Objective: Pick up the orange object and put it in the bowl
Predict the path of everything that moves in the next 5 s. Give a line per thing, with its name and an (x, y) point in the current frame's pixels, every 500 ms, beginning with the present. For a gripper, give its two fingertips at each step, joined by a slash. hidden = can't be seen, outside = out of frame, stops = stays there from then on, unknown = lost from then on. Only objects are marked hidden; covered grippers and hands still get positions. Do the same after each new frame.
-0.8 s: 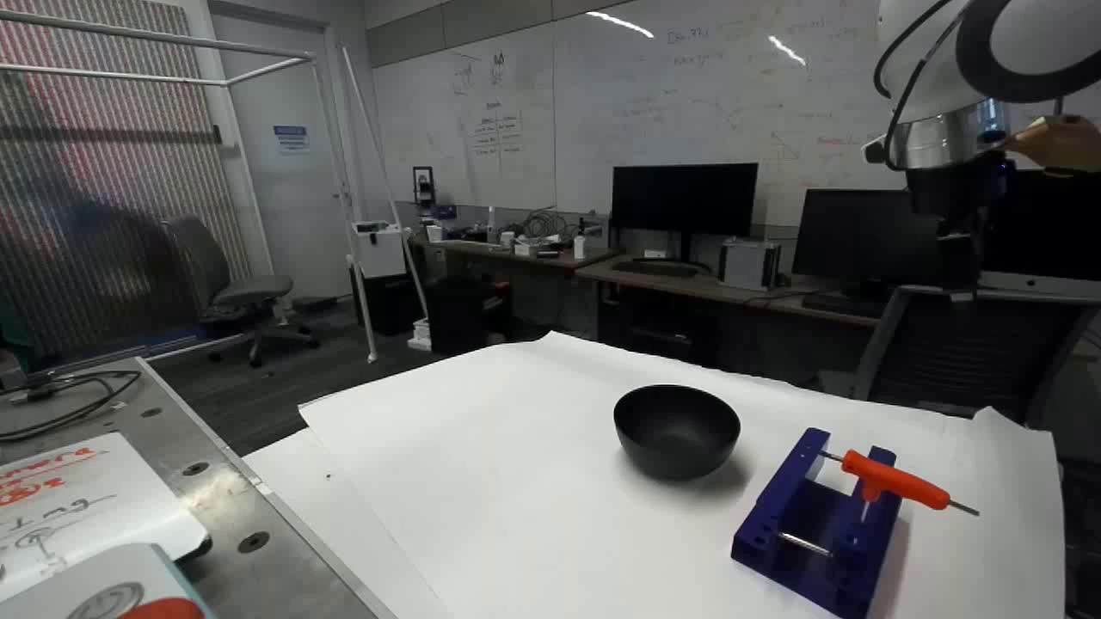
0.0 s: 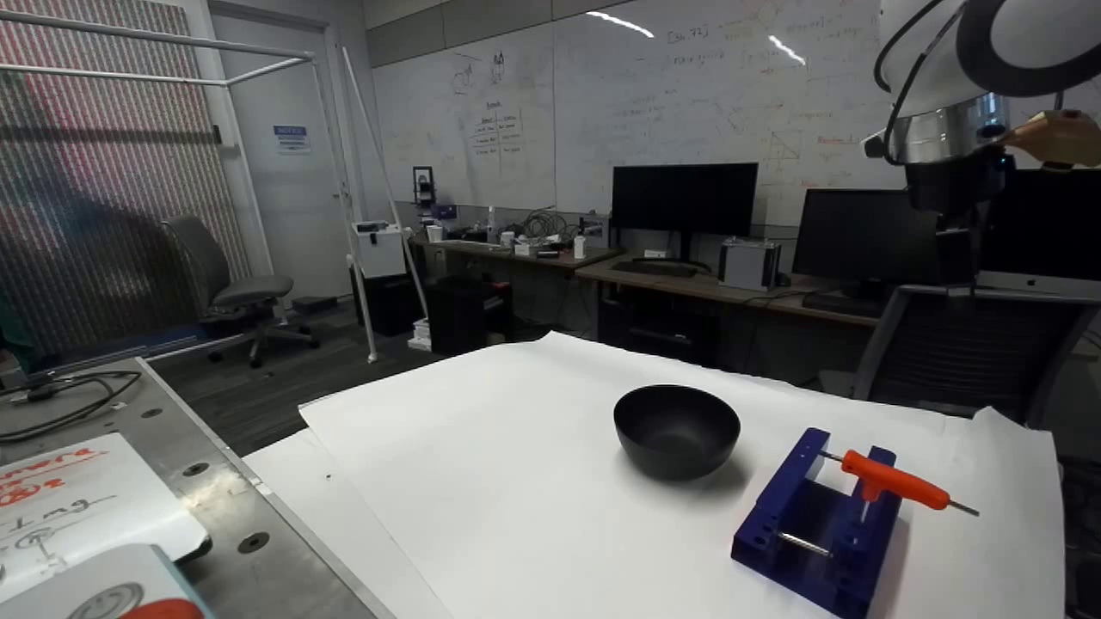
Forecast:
orange T-handle hex key: (893, 481) (893, 481) (893, 481) (893, 481) (893, 481) (893, 481) (893, 481) (893, 481) (886, 469) (883, 425) (848, 343)
gripper: (965, 278)/(963, 312) (965, 278)/(963, 312) (965, 278)/(963, 312) (966, 280)/(962, 315) (916, 319)/(898, 351) (873, 395)/(859, 435) (869, 433)/(860, 473) (880, 487)/(875, 525) (886, 506)/(886, 516) (893, 465)/(893, 471) (860, 364)/(859, 369)

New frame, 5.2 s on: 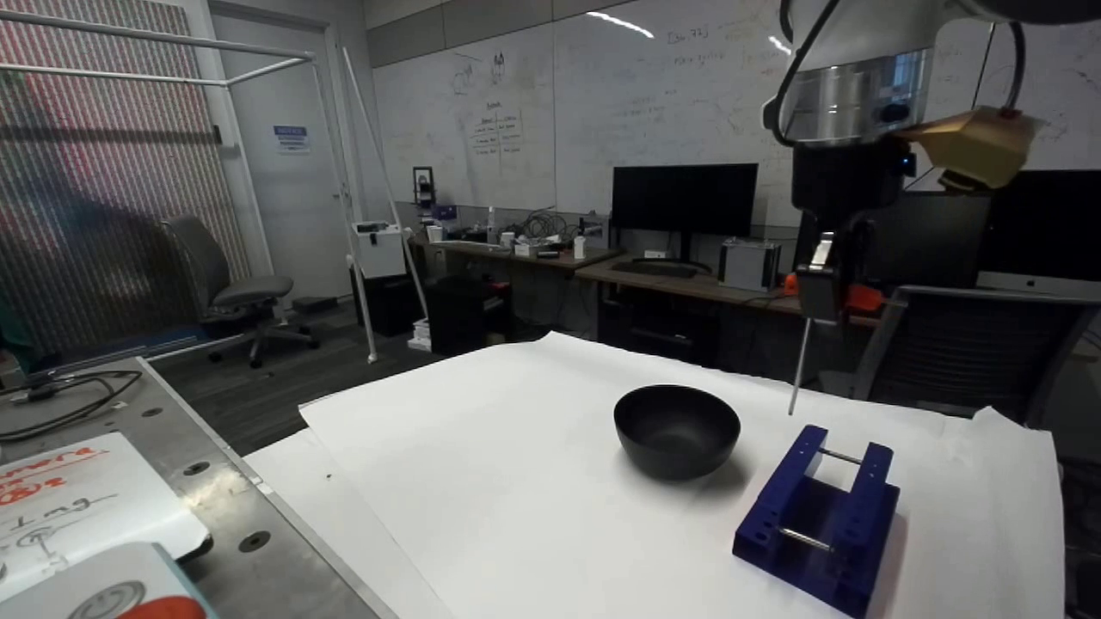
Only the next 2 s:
orange T-handle hex key: (828, 306) (744, 326) (706, 380) (720, 419) (731, 447)
gripper: (833, 336)/(830, 340) (739, 345)/(735, 348) (701, 399)/(697, 401) (685, 408)/(672, 412) (707, 394)/(669, 404)

